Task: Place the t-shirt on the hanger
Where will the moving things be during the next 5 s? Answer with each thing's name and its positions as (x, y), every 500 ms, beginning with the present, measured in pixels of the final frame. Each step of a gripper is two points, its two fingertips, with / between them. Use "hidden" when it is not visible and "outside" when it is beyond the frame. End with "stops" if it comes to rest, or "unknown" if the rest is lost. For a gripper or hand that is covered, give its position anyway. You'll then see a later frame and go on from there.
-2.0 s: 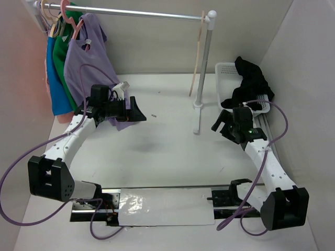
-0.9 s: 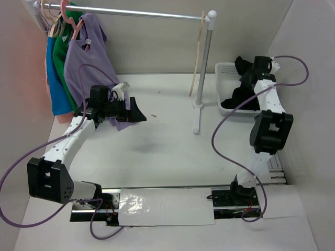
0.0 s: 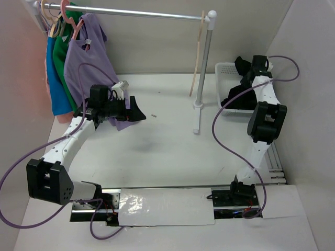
black t-shirt: (249, 87) (246, 88) (246, 88) (246, 88) (246, 88) (244, 63) (233, 74) (197, 128) (155, 153) (155, 153) (154, 130)
robot's left gripper: (134, 116)/(145, 117) (132, 115)/(144, 116) (130, 115)/(142, 115) (128, 116)/(141, 115) (129, 118)/(142, 117) (129, 116)/(142, 115) (124, 116)/(138, 115) (122, 119)/(136, 116) (125, 132)/(139, 128) (136, 144)/(144, 142) (138, 107)/(138, 107)
robot's right gripper: (244, 86)/(244, 86) (258, 44)/(258, 44) (243, 73)/(256, 81) (237, 94)/(248, 105) (241, 97)/(241, 97) (244, 47)/(244, 47) (242, 36)/(242, 36) (184, 111)/(184, 111) (167, 144)/(180, 140) (166, 151)/(178, 152) (171, 130)/(171, 130)

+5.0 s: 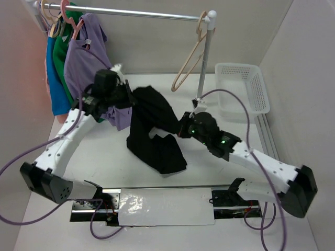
black t-shirt: (154, 130) (151, 127) (159, 148) (159, 148) (158, 142) (155, 123) (155, 133) (156, 141) (156, 141) (156, 139) (156, 132)
robot's left gripper: (137, 102)/(137, 102) (121, 131)/(133, 129) (129, 135)/(141, 133) (139, 138)/(150, 136) (141, 140)/(141, 140) (133, 112)/(133, 112) (125, 129)/(138, 123) (140, 132)/(154, 130) (144, 133)/(157, 131) (150, 135)/(151, 135) (148, 126)/(148, 126)
robot's right gripper: (172, 126)/(172, 126) (185, 136)/(185, 136) (187, 144)/(199, 145) (174, 151)/(185, 151) (166, 145)/(166, 145) (176, 122)/(176, 122) (178, 140)/(183, 139) (176, 148)/(191, 147) (180, 147)/(195, 147) (182, 150)/(189, 149) (184, 136)/(184, 136)

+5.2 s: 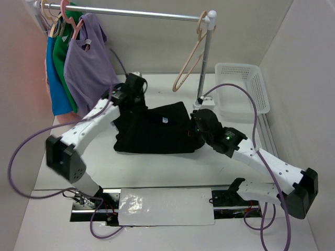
black t-shirt: (155, 130) (160, 135) (161, 137) (161, 138) (161, 138) (161, 138) (161, 138) (161, 138) stops
robot's left gripper: (144, 109)/(144, 109) (143, 139)/(143, 139) (146, 139)/(146, 139) (150, 139)/(150, 139) (150, 138)/(150, 138) (149, 137)/(149, 137) (148, 137)/(148, 137) (148, 137)/(148, 137) (143, 134)/(149, 134) (144, 73)/(159, 75) (178, 56)/(194, 64)
robot's right gripper: (188, 125)/(188, 125) (195, 143)/(195, 143) (189, 143)/(202, 143) (181, 144)/(197, 145) (181, 140)/(190, 140) (180, 139)/(190, 140) (184, 139)/(190, 140) (189, 142)/(190, 142) (189, 139)/(189, 139) (191, 143)/(191, 143) (191, 146)/(191, 146)

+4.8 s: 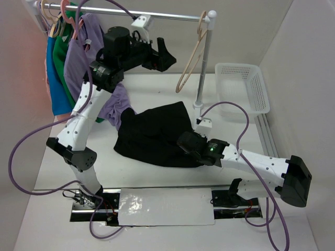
black t-shirt: (159, 136) (159, 136) (159, 136) (159, 136) (159, 136) (160, 136) (160, 136) (164, 136) (167, 136) stops
beige plastic hanger: (194, 53) (194, 53) (194, 53) (195, 53) (196, 53) (181, 51) (167, 70) (159, 100) (150, 130) (150, 146) (156, 145)
robot's left gripper: (161, 55)/(176, 60) (185, 60)/(201, 67) (185, 57)/(195, 62) (185, 57)/(193, 61) (190, 59)/(190, 59) (177, 54)/(178, 54) (157, 80)/(157, 80) (140, 141)/(141, 141) (137, 146)/(138, 146) (136, 150)/(136, 151) (140, 149)/(140, 149)
robot's right gripper: (190, 145)/(190, 145) (192, 147)/(192, 147) (194, 147)/(194, 147) (194, 147)/(194, 147) (195, 148)/(195, 148) (195, 148)/(195, 148) (196, 147)/(196, 147) (196, 140)/(196, 140) (200, 138)/(200, 138) (199, 138)/(199, 138) (197, 138)/(197, 138)

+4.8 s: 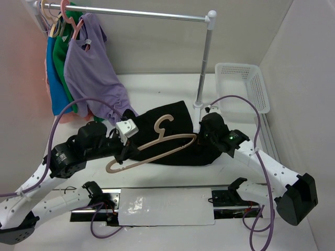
black t-shirt: (169, 136) (170, 136) (171, 135) (169, 134) (166, 133) (165, 131) (167, 125) (164, 125) (163, 124) (163, 124) (165, 127)
beige plastic hanger: (154, 146) (159, 144) (164, 142) (166, 137) (169, 133) (171, 128) (164, 119) (161, 119) (159, 117) (160, 118) (165, 121)
robot's left gripper: (140, 150)/(140, 150) (144, 151)/(144, 151) (148, 145)/(148, 146) (152, 137)/(152, 138) (158, 138)/(159, 138) (160, 133)/(161, 133) (152, 126)/(152, 126) (147, 128)/(147, 128) (146, 128)/(147, 128) (147, 129)/(147, 129) (148, 131)/(148, 131)
robot's right gripper: (198, 138)/(198, 138) (197, 137)/(197, 137) (195, 128)/(195, 128) (196, 126)/(196, 126) (186, 124)/(186, 124) (169, 134)/(170, 134) (182, 112)/(195, 112) (168, 102)/(178, 106) (170, 95)/(179, 101) (166, 94)/(171, 99) (169, 99)/(170, 102)

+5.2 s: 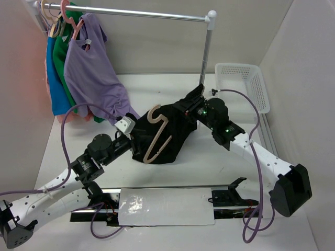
black t-shirt: (167, 129) (167, 128) (169, 128) (174, 127) (184, 124) (183, 124) (172, 121) (183, 118) (196, 121) stops
beige plastic hanger: (170, 124) (173, 124) (176, 123) (182, 119) (195, 110) (200, 109) (184, 109) (196, 103) (214, 102) stops
robot's left gripper: (146, 131)/(153, 136) (140, 125)/(154, 130) (154, 133)/(164, 137) (162, 132)/(162, 132) (159, 136)/(159, 136) (156, 144)/(156, 144) (156, 117)/(156, 117) (164, 124)/(164, 124) (163, 129)/(177, 135) (148, 143)/(159, 144) (161, 134)/(170, 134)
robot's right gripper: (174, 105)/(176, 107) (180, 105)/(181, 107) (184, 103)/(185, 105) (188, 103)/(189, 105) (206, 94)/(206, 97) (210, 95)/(210, 97) (189, 97)/(189, 100) (210, 90)/(209, 92) (229, 91)/(228, 94) (235, 91)/(234, 93) (232, 89)/(231, 91)

